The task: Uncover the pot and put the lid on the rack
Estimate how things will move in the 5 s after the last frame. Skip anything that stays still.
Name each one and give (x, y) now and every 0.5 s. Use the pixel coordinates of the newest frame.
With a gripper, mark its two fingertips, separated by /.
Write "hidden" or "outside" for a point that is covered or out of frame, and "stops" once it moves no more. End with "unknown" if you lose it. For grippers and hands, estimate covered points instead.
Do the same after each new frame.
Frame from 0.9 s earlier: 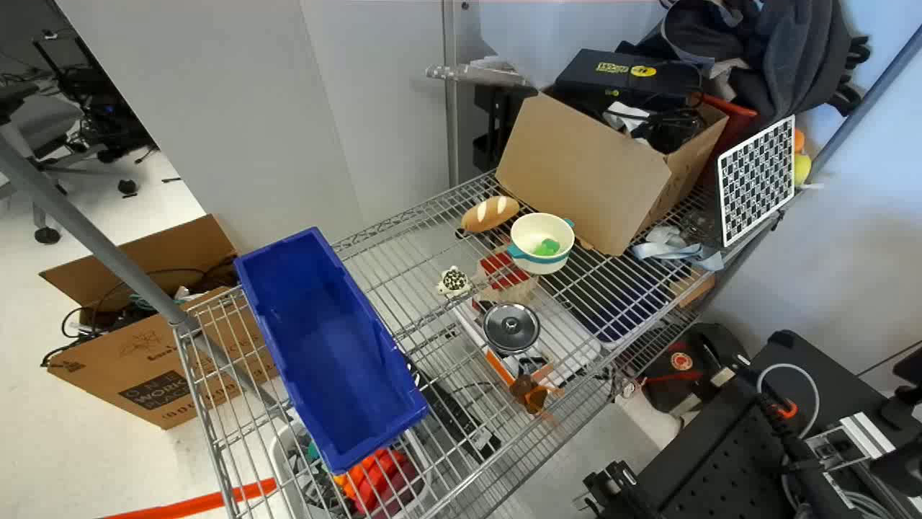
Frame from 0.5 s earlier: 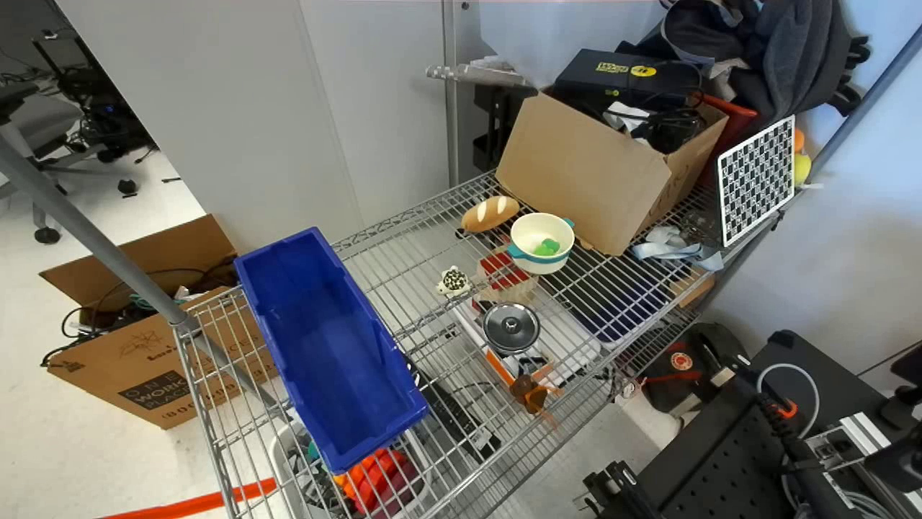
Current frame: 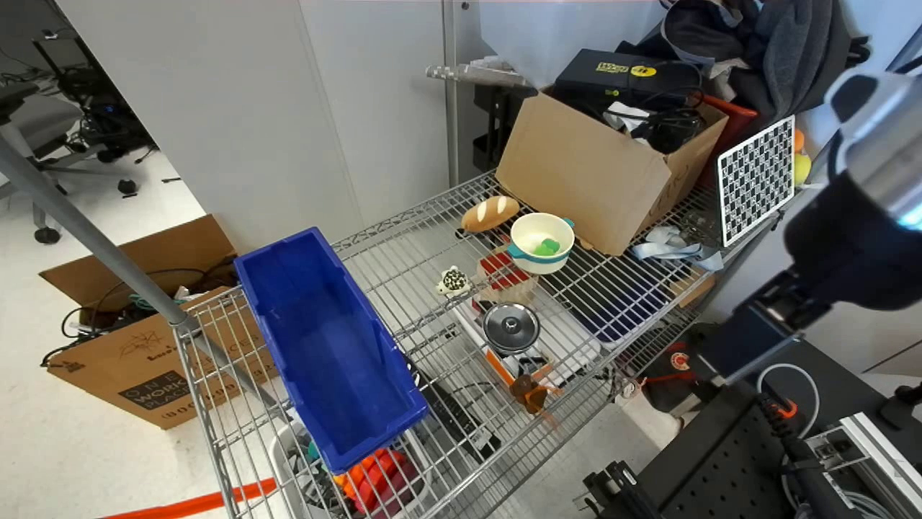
round metal pot lid with black knob: (510, 327) (510, 327) (510, 327) (510, 327) (510, 327) (512, 327) (512, 322) (504, 309) (495, 296) (465, 303) (440, 319)
gripper: (763, 321)/(705, 368) (631, 291)/(572, 314) (563, 297)/(512, 313) (533, 308)/(486, 323) (531, 307)/(483, 321) (537, 312)/(490, 326) (525, 317)/(499, 325) (514, 315)/(504, 317) (507, 292)/(496, 295) (472, 292)/(461, 294) (445, 315)/(435, 318)

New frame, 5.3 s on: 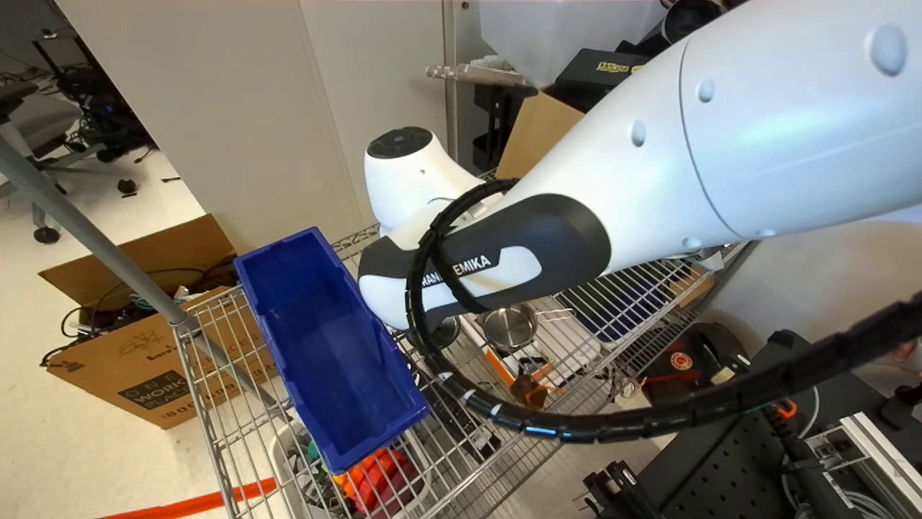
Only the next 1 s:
gripper: (439, 320)/(428, 323) (441, 315)/(412, 322) (439, 303)/(388, 313)

